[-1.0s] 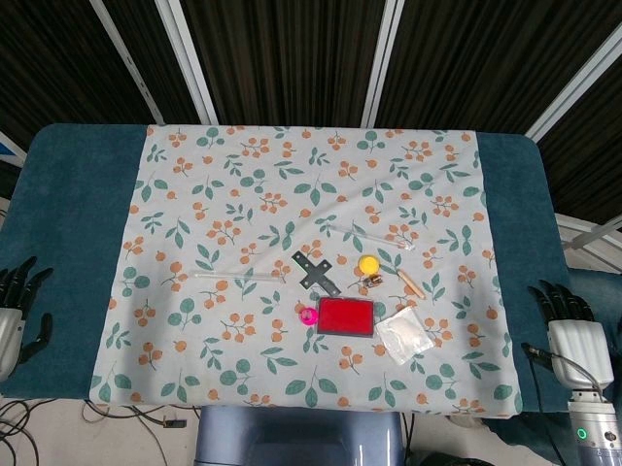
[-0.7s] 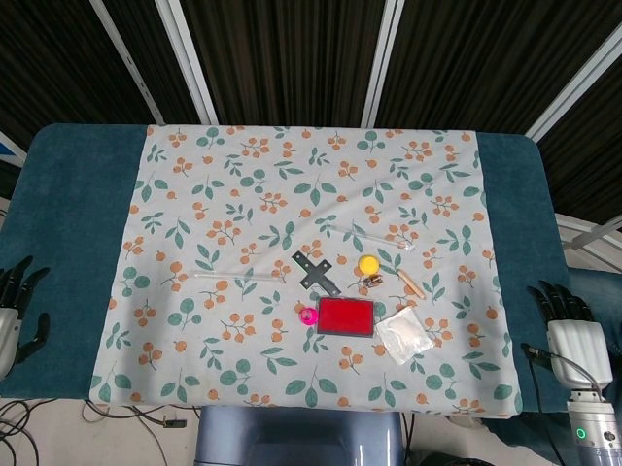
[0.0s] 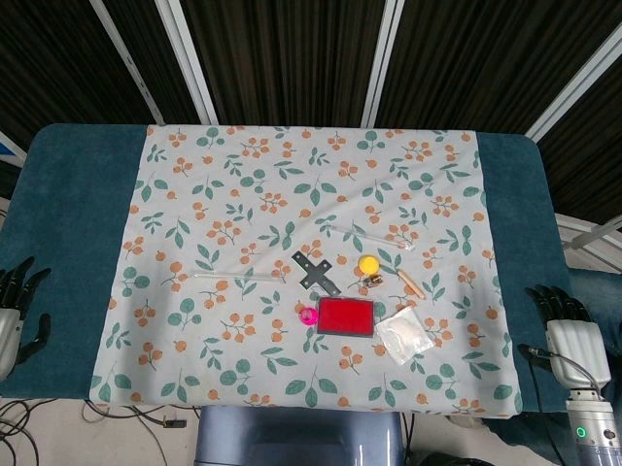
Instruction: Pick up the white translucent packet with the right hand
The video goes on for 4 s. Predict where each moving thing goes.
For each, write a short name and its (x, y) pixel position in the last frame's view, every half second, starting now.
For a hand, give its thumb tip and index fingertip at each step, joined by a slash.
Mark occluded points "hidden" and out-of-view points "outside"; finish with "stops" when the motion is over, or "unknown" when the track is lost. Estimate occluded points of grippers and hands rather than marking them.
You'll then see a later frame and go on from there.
white translucent packet: (404, 335) (404, 335) (404, 335) (404, 335) (404, 335) (405, 337) (400, 334) (395, 321) (391, 305)
right robot hand: (519, 346)/(526, 288) (488, 360)/(478, 305) (437, 360)/(422, 314) (422, 356)/(406, 311) (411, 352)/(395, 311) (405, 352)/(392, 316) (402, 349)/(396, 326) (399, 335)/(395, 317) (398, 319)/(391, 301)

